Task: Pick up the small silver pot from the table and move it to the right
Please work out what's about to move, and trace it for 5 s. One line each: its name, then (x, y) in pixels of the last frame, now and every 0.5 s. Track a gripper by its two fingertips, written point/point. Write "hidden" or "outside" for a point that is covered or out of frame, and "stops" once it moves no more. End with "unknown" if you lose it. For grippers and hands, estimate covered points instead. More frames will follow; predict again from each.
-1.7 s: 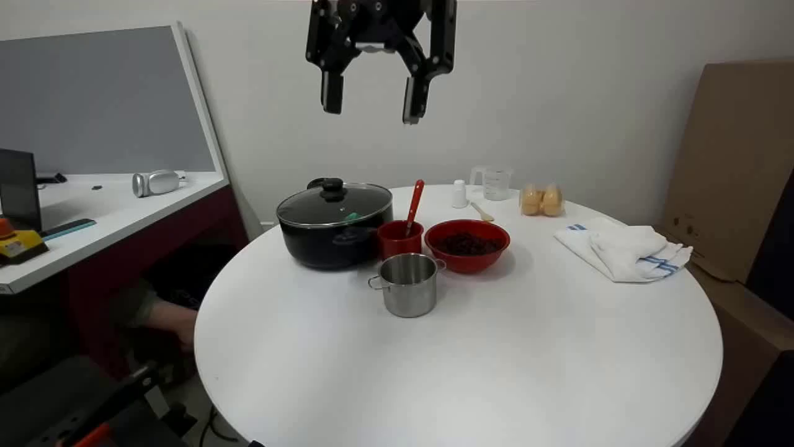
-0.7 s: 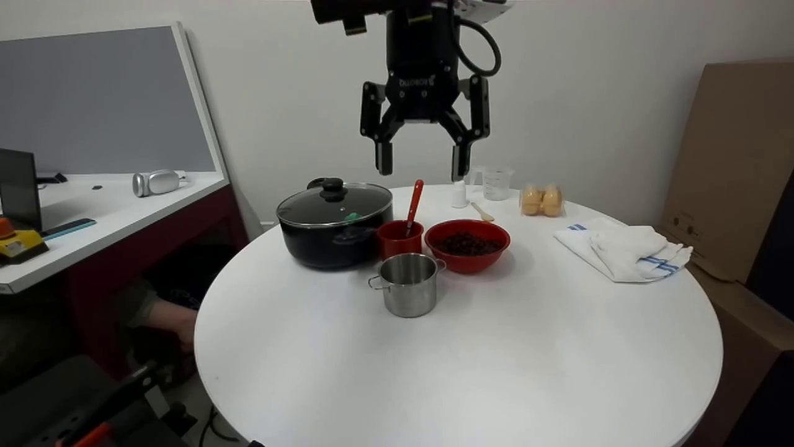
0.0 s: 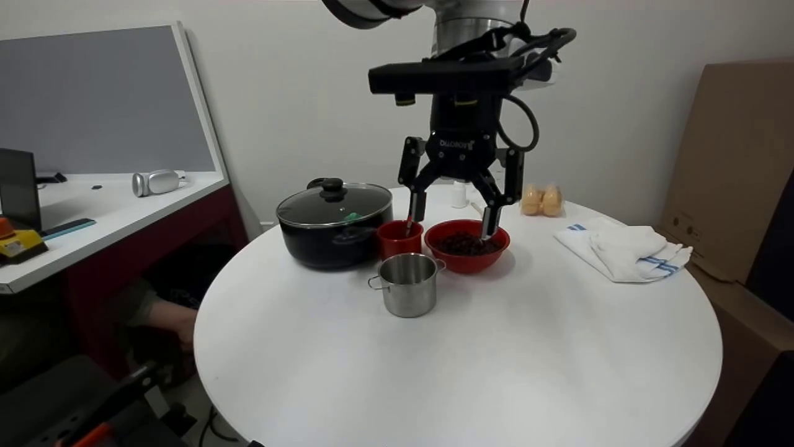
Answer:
small silver pot: (408, 284) (408, 284) (408, 284) (409, 282) (410, 277) (421, 266) (449, 247) (522, 221) (574, 218) (593, 230) (588, 254)
gripper: (487, 238)/(424, 223) (478, 253)/(417, 238) (475, 264)/(424, 250) (459, 287)/(420, 274) (442, 287)/(429, 283) (436, 280)/(434, 279) (472, 266)/(470, 264) (559, 239)/(557, 237) (589, 238)/(588, 236) (599, 248)/(597, 247) (604, 273)/(603, 272)

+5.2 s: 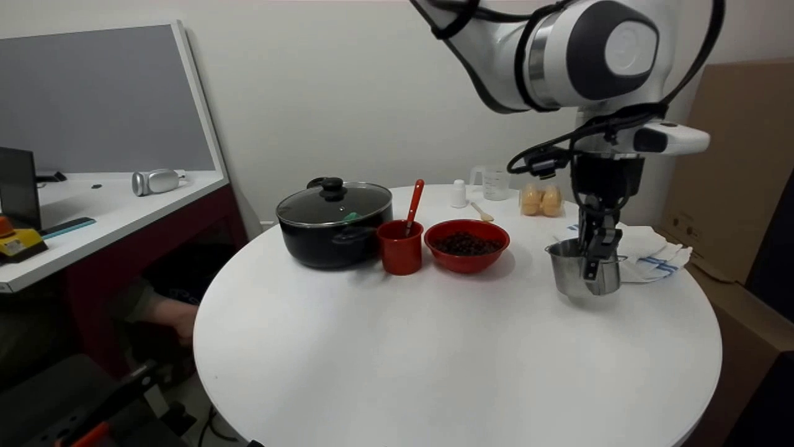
small silver pot: (584, 267) (577, 254) (573, 248) (592, 279) (610, 311) (625, 337) (621, 337) stops
gripper: (588, 279)/(587, 278) (553, 270)/(553, 269) (563, 266)/(563, 264) (564, 289)/(565, 287) (594, 336)/(595, 334) (595, 356)/(597, 354) (585, 360)/(591, 353) (568, 375)/(591, 347) (577, 320)/(603, 283) (538, 238)/(544, 204) (413, 198)/(411, 176)

